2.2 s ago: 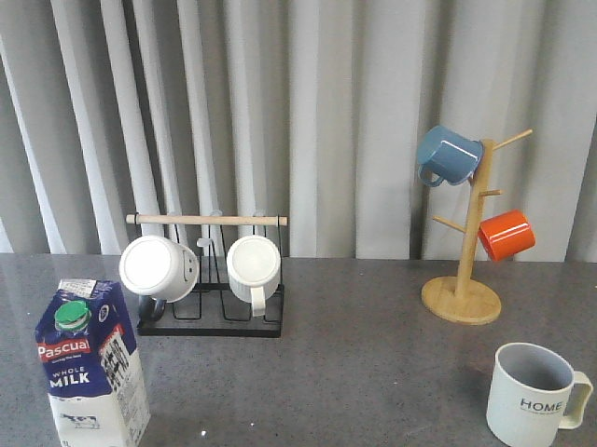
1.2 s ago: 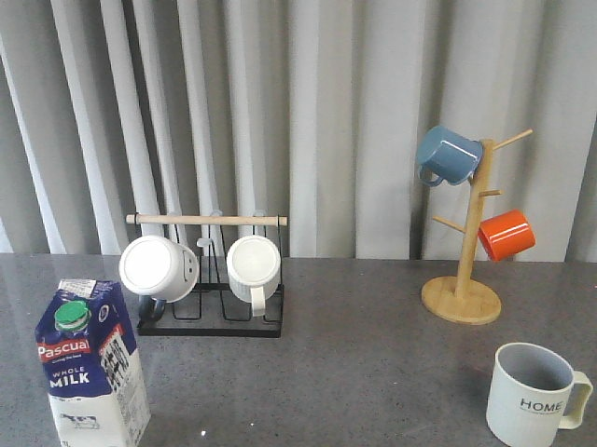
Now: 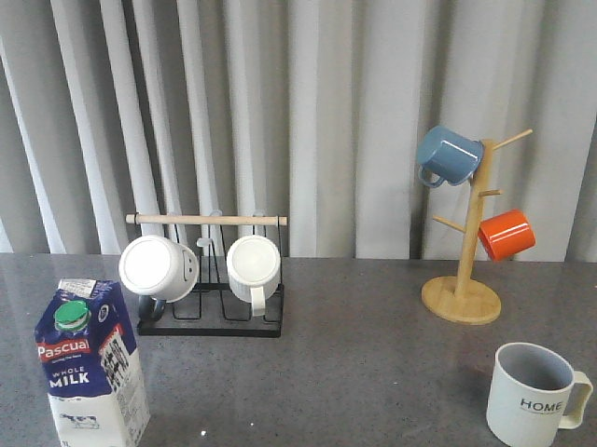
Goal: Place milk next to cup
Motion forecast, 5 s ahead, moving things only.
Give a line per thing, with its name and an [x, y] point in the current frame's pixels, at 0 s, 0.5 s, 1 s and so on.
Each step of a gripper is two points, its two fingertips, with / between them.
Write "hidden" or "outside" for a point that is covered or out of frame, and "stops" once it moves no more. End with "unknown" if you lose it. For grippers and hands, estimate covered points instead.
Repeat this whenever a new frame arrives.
white HOME mug: [534, 395] [534, 395] [534, 395] [534, 395] [534, 395] [534, 395] [534, 395] [509, 394] [441, 400] [383, 412] [381, 413]
robot's right gripper: outside outside outside outside outside outside outside outside [477, 386]/[479, 386] [454, 408]/[458, 408] [453, 435]/[481, 433]

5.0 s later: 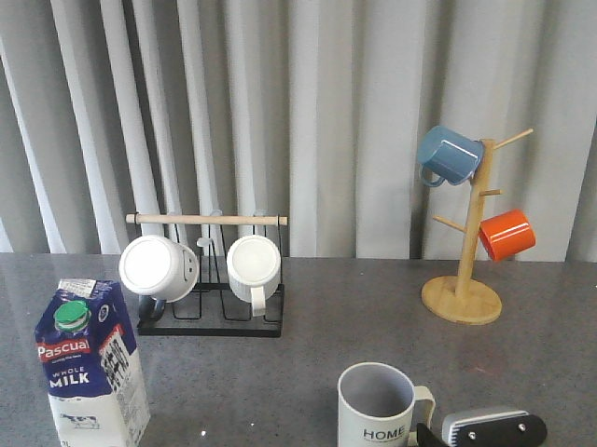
blue and white milk carton: [93, 367] [93, 367] [93, 367] [93, 367] [93, 367] [93, 367] [93, 367] [93, 367] [92, 355] [91, 340] [81, 310]
robot's left gripper: outside outside outside outside outside outside/[12, 333] [17, 269]/[79, 269] [60, 305]/[116, 306] [77, 332]/[123, 332] [84, 332]/[116, 331] [36, 261]/[63, 244]
robot's right gripper: [453, 435]/[481, 433] [518, 399]/[549, 391] outside outside stops

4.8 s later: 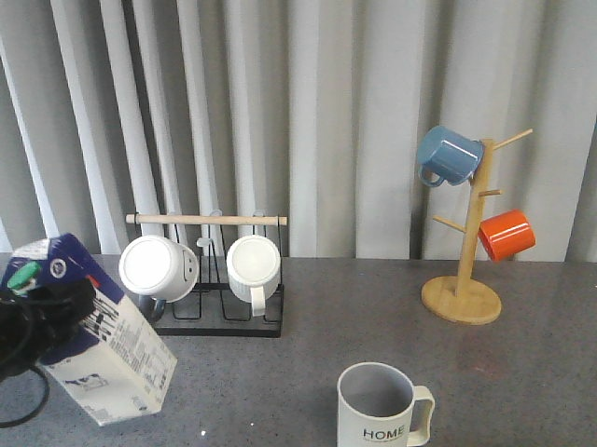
blue and white milk carton: [91, 331] [67, 279] [55, 306] [158, 330] [237, 352] [278, 379] [268, 375] [268, 375] [268, 375] [273, 374] [279, 372]
robot's left gripper: [64, 298]/[94, 285] [16, 242]/[43, 224] [20, 263]/[57, 259] [139, 292]/[177, 293] [244, 309]/[281, 309] [268, 347]/[304, 347] [258, 345]/[293, 343] [257, 345]/[293, 343] [258, 345]/[293, 343] [254, 344]/[300, 342] [243, 339]/[309, 338]

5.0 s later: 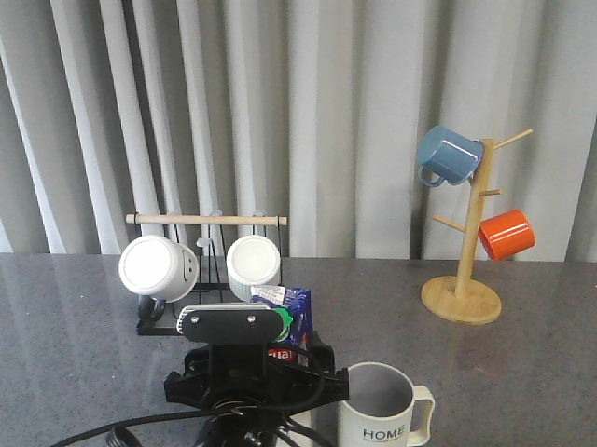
robot's left gripper: [243, 339]/[309, 337] [255, 300]/[307, 302] [146, 209]/[205, 203] [71, 193]/[72, 193] [242, 2]/[242, 2] [161, 359]/[161, 359] outside outside stops

